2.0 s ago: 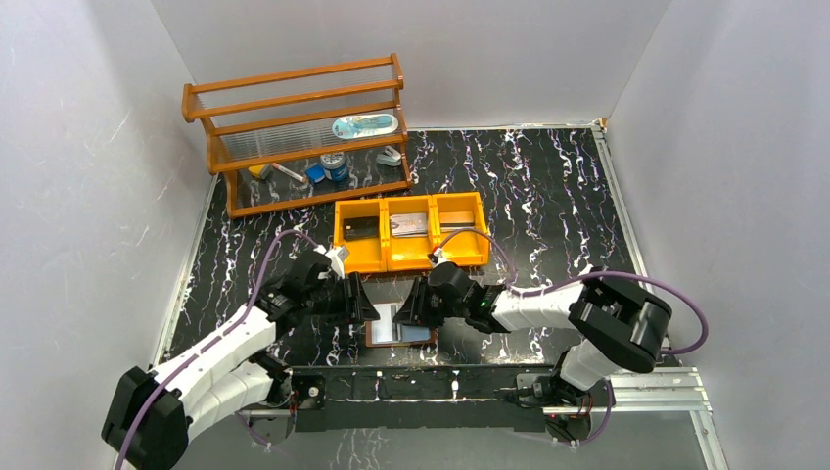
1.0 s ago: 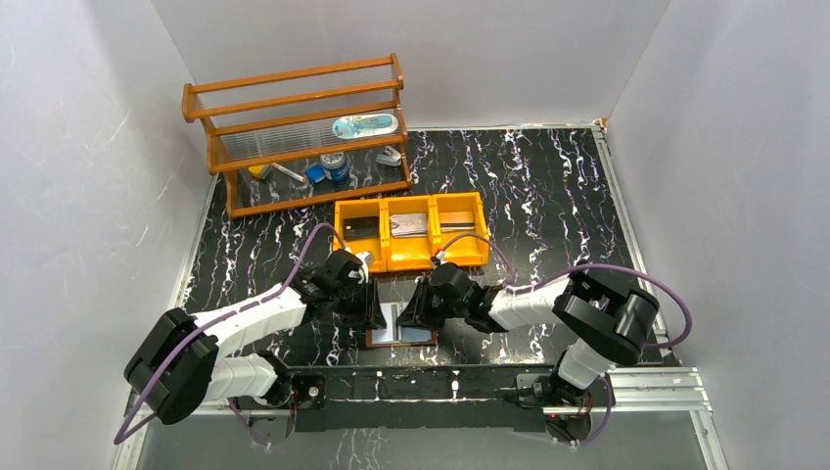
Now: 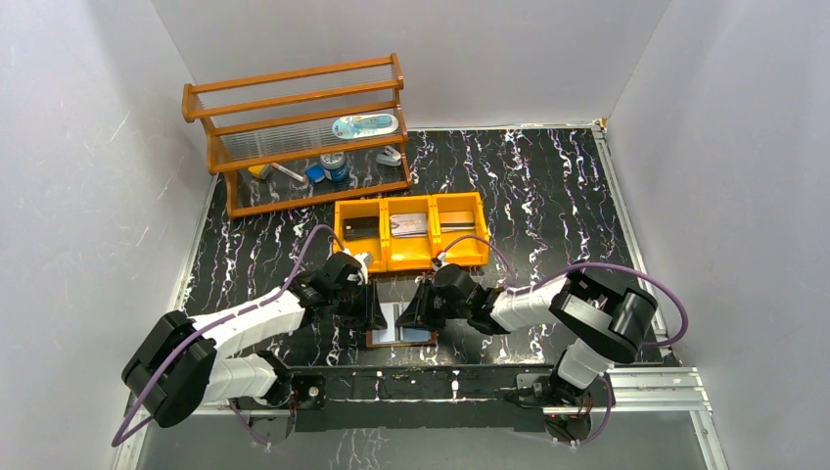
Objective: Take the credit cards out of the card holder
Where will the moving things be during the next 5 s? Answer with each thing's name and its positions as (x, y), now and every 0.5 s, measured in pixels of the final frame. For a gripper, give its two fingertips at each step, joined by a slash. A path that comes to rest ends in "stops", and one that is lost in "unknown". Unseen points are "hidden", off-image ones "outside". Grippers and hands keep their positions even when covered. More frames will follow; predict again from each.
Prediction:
robot's left gripper: (381, 325)/(387, 325) (381, 325)/(387, 324) (381, 325)/(386, 324) (376, 323)/(388, 323) (389, 312)/(404, 312) (391, 322)/(399, 322) (391, 323)/(398, 323) (388, 324)/(395, 324) (391, 326)/(397, 326) (390, 327)/(396, 327) (375, 318)/(389, 318)
robot's right gripper: (398, 322)/(403, 324) (401, 324)/(404, 326) (402, 325)/(402, 325) (413, 322)/(414, 322) (413, 323)/(414, 324) (410, 321)/(415, 323) (406, 319)/(410, 322) (409, 319)/(409, 320) (409, 320)/(413, 323) (411, 318)/(411, 318) (418, 311)/(418, 311)

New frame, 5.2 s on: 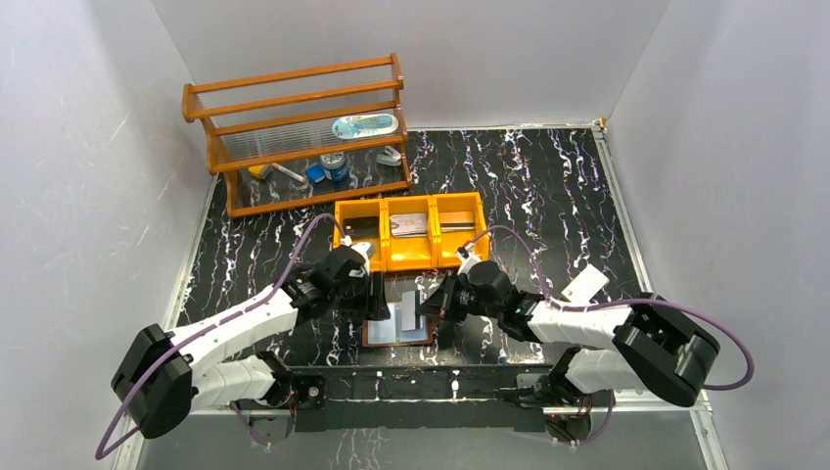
grey credit card with black stripe: (412, 310) (415, 290) (417, 252) hidden hidden hidden hidden hidden hidden hidden (409, 225)
robot's left gripper: (372, 313)/(390, 314) (318, 272)/(354, 268) (296, 268)/(333, 262) (291, 267)/(329, 262) stops
robot's right gripper: (417, 309)/(418, 309) (425, 296)/(426, 296) (424, 250)/(424, 250) (413, 232)/(413, 231) (412, 223)/(412, 222) (411, 220)/(411, 220) (411, 220)/(411, 220) (411, 220)/(411, 220) (408, 240)/(412, 207) (403, 230)/(412, 198) (404, 218)/(412, 211)

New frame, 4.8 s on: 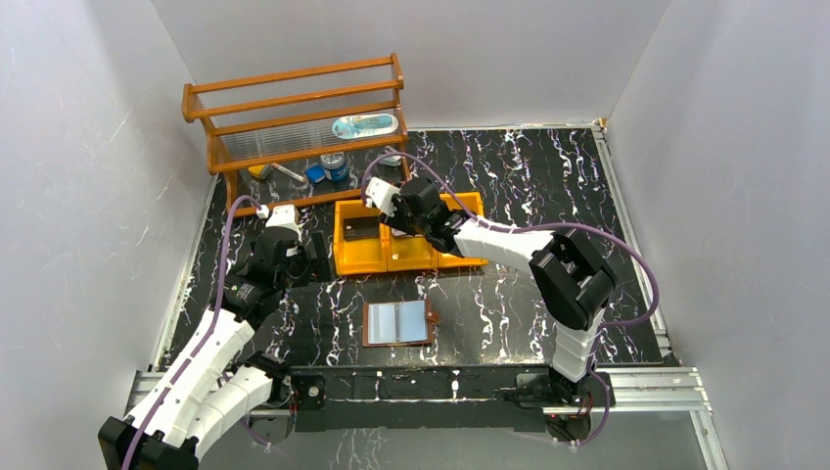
robot's left gripper: (288, 267)/(326, 262) (288, 267)/(326, 262) (288, 267)/(326, 262) (288, 267)/(326, 262) (288, 267)/(326, 262) (287, 267)/(325, 262) (274, 269)/(313, 261) (262, 272)/(301, 260) stops
robot's right gripper: (401, 215)/(410, 198) (401, 225)/(409, 220) (403, 244)/(412, 241) (401, 236)/(412, 233) (398, 235)/(412, 231) (394, 222)/(429, 217) (395, 263)/(426, 264) (376, 311)/(405, 308) (370, 313)/(399, 308) (368, 316)/(397, 310) (371, 316)/(391, 312)

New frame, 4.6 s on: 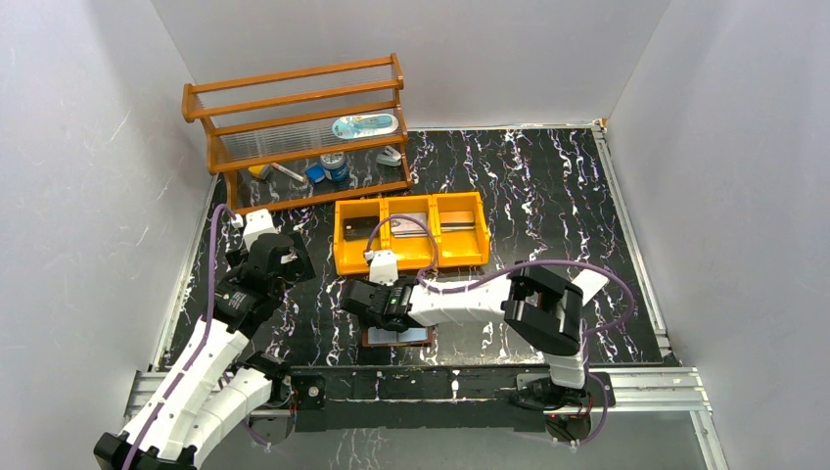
robot's left gripper: (261, 273)/(301, 261) (262, 273)/(301, 261) (273, 272)/(312, 263) (344, 295)/(369, 289) (359, 311)/(379, 304) (368, 318)/(387, 313) (373, 319)/(392, 316) (376, 318)/(393, 315) (379, 319)/(389, 317) (385, 315)/(393, 314) (402, 320)/(410, 319)
robot's right gripper: (368, 316)/(396, 310) (371, 316)/(391, 312) (374, 312)/(390, 313) (376, 309)/(389, 313) (379, 309)/(389, 313) (380, 308)/(390, 313) (380, 306)/(392, 313) (382, 307)/(393, 314) (380, 305)/(393, 314) (386, 304)/(405, 313) (410, 294)/(430, 303)

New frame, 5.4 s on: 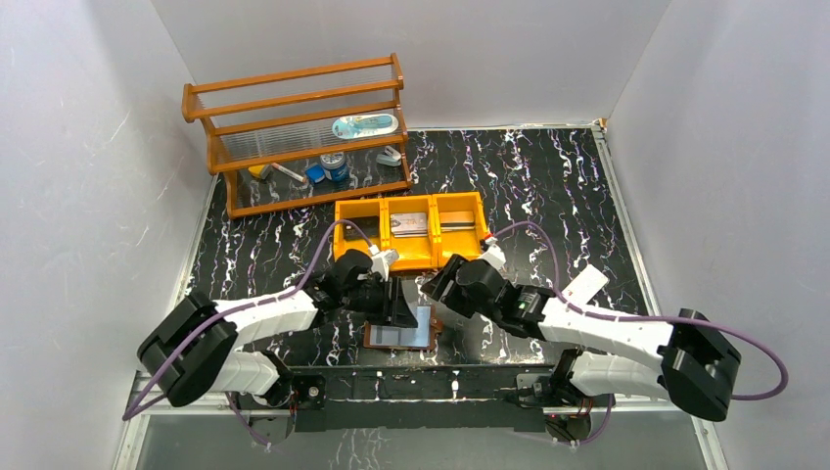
robot's left gripper: (411, 323)/(419, 323) (395, 309)/(408, 309) (321, 302)/(350, 289) (312, 302)/(341, 285) (313, 303)/(342, 287) (316, 305)/(346, 289) (351, 303)/(370, 295) (359, 317)/(371, 311) (362, 326)/(373, 320) (330, 304)/(345, 294) (316, 305)/(330, 293)
robot's right gripper: (423, 287)/(443, 298) (424, 295)/(444, 304) (381, 301)/(408, 304) (372, 314)/(402, 312) (377, 315)/(402, 312) (377, 314)/(400, 313) (373, 311)/(393, 313) (373, 310)/(393, 314) (374, 311)/(393, 314) (362, 308)/(390, 309) (364, 311)/(391, 308)

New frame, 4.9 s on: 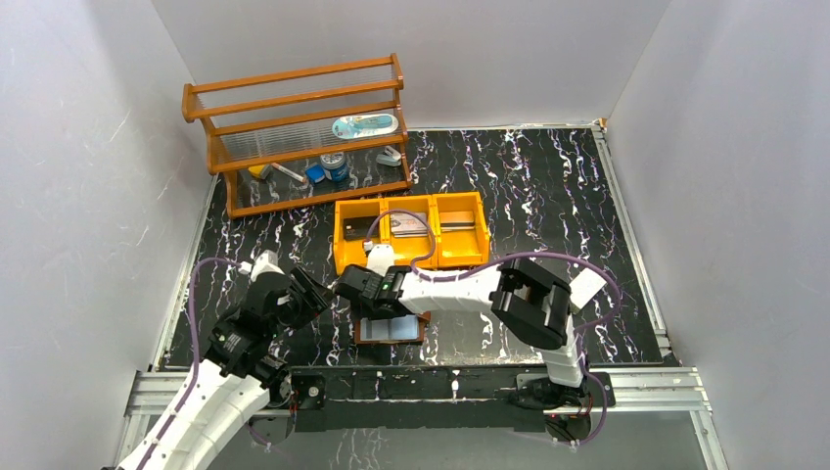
robot's left gripper: (319, 305)/(334, 294) (315, 306)/(330, 294) (327, 306)/(343, 295) (358, 312)/(372, 304) (314, 299)/(331, 284) (295, 307)/(312, 289) (311, 304)/(329, 288) (347, 315)/(362, 306) (362, 308)/(371, 303) (352, 313)/(366, 305) (349, 317)/(364, 308)

